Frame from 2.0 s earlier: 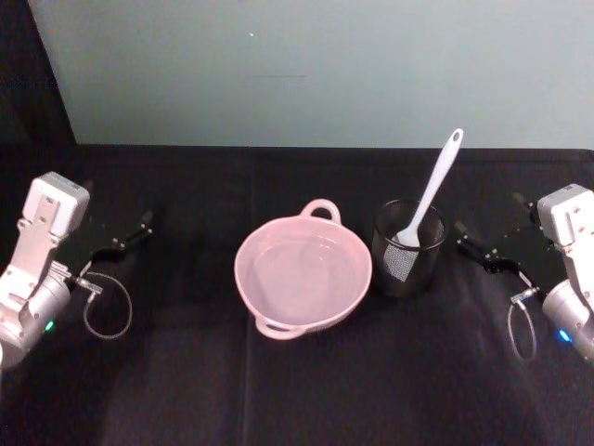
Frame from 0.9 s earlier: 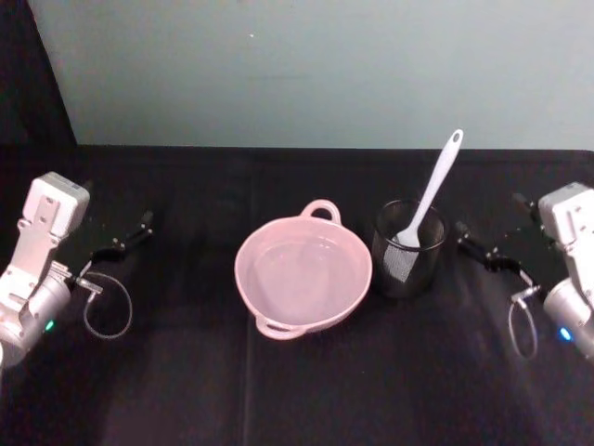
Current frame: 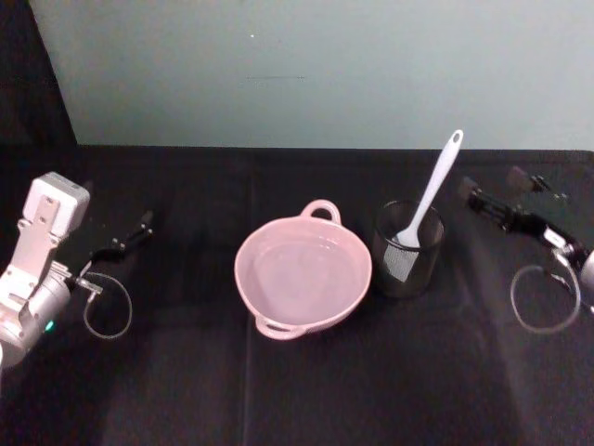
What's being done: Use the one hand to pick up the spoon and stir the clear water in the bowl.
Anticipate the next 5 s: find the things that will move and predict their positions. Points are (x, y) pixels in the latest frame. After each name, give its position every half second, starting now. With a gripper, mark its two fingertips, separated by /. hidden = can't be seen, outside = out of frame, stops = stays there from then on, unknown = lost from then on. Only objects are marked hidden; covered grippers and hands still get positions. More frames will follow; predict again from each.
white silicone spatula: (422, 211) (422, 211) (422, 211) (422, 211) (422, 211) (422, 209) (433, 197) (427, 151) (376, 138) (324, 200) (295, 233)
robot's right gripper: (462, 187)/(509, 174) (430, 158)/(463, 161) (411, 152)/(444, 155) (411, 151)/(442, 153) (419, 152)/(435, 153) (427, 153)/(432, 154) (436, 140)/(442, 139) (430, 87)/(436, 85) (363, 65)/(369, 61) (301, 156)/(305, 152) (278, 189)/(283, 184)

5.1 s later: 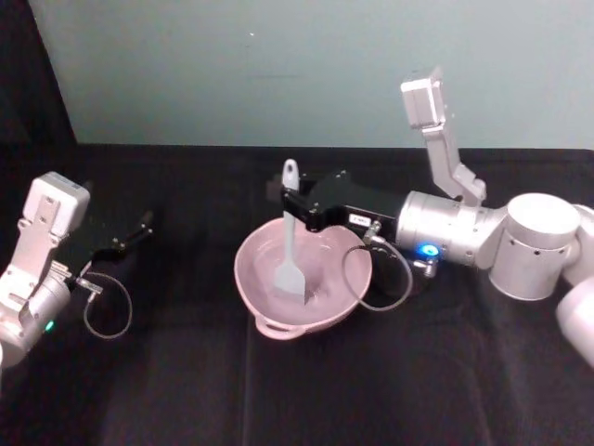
white silicone spatula: (290, 238) (298, 209) (306, 196) (303, 237) (272, 227) (293, 196) (317, 212) (290, 220) (292, 199) (314, 202) (321, 209)
robot's right gripper: (268, 191)/(272, 186) (257, 153)/(262, 149) (285, 140)/(291, 136) (278, 196)/(283, 191) (244, 175)/(249, 171) (275, 139)/(282, 135) (297, 162)/(303, 157) (264, 181)/(269, 176) (271, 139)/(277, 135) (303, 146)/(309, 142) (271, 186)/(277, 181)

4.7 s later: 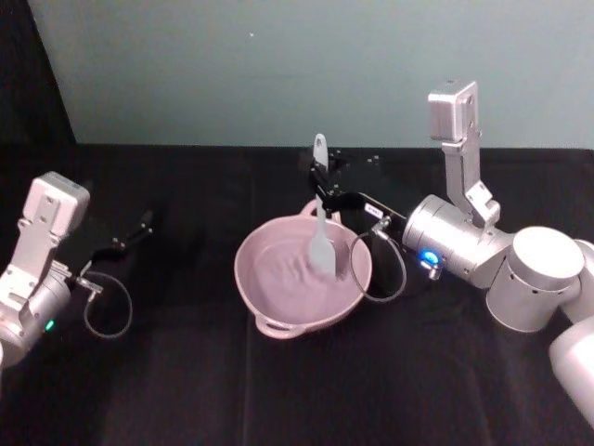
white silicone spatula: (321, 212) (321, 208) (321, 204) (318, 200) (300, 199) (282, 198) (288, 191) (318, 195) (305, 223) (272, 224) (290, 196)
robot's right gripper: (301, 161)/(307, 157) (245, 189)/(251, 184) (254, 148)/(260, 144) (302, 155)/(309, 151) (257, 193)/(263, 189) (239, 163)/(245, 159) (270, 132)/(276, 129) (308, 131)/(314, 127) (285, 171)/(291, 167) (243, 174)/(249, 170) (267, 140)/(273, 136)

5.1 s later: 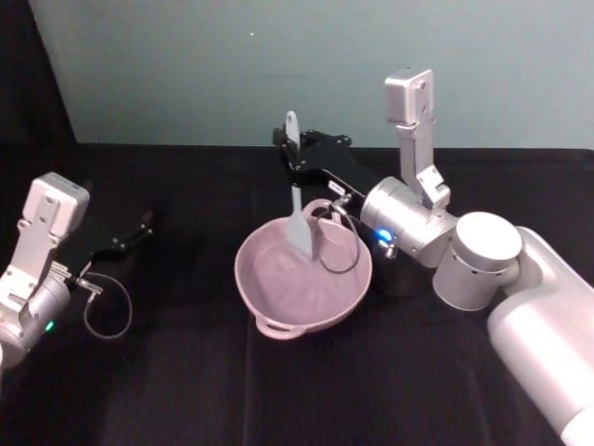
white silicone spatula: (296, 190) (329, 204) (317, 200) (306, 196) (294, 191) (334, 198) (303, 242) (265, 233) (295, 209) (318, 204) (319, 229)
robot's right gripper: (277, 136)/(283, 133) (307, 154)/(313, 150) (268, 190)/(273, 186) (238, 170)/(244, 166) (273, 135)/(280, 132) (313, 142)/(320, 138) (275, 187)/(281, 182) (239, 181)/(245, 177) (267, 142)/(274, 138) (303, 147)/(310, 143) (288, 181)/(294, 177)

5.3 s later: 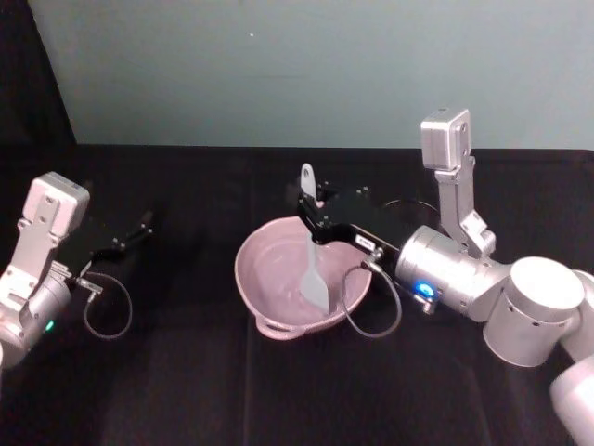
white silicone spatula: (311, 244) (329, 247) (348, 217) (385, 167) (419, 136) (427, 150) (420, 180) (418, 196) (417, 209) (418, 211) (418, 213)
robot's right gripper: (289, 193)/(296, 189) (317, 200)/(322, 196) (342, 158)/(348, 155) (389, 101)/(394, 100) (429, 68)/(434, 68) (437, 86)/(442, 86) (421, 124)/(425, 123) (417, 143)/(422, 142) (418, 152)/(423, 151) (418, 156)/(423, 156) (415, 156)/(423, 155)

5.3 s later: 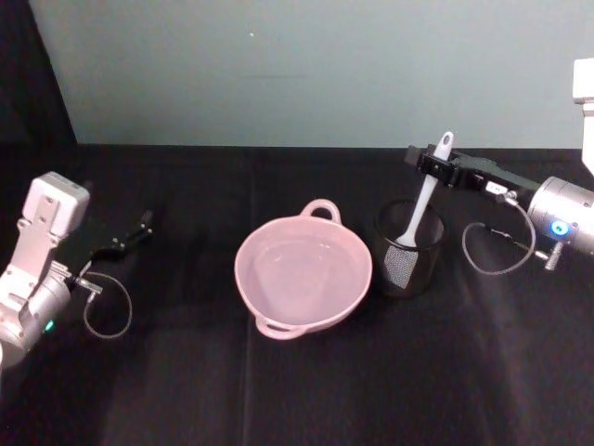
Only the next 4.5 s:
robot's right gripper: (409, 156)/(426, 153) (403, 157)/(434, 153) (404, 162)/(438, 156) (417, 173)/(452, 162) (396, 154)/(431, 143) (391, 171)/(427, 156) (414, 180)/(451, 163) (475, 191)/(517, 172) (509, 196)/(559, 173) (508, 197)/(557, 175)

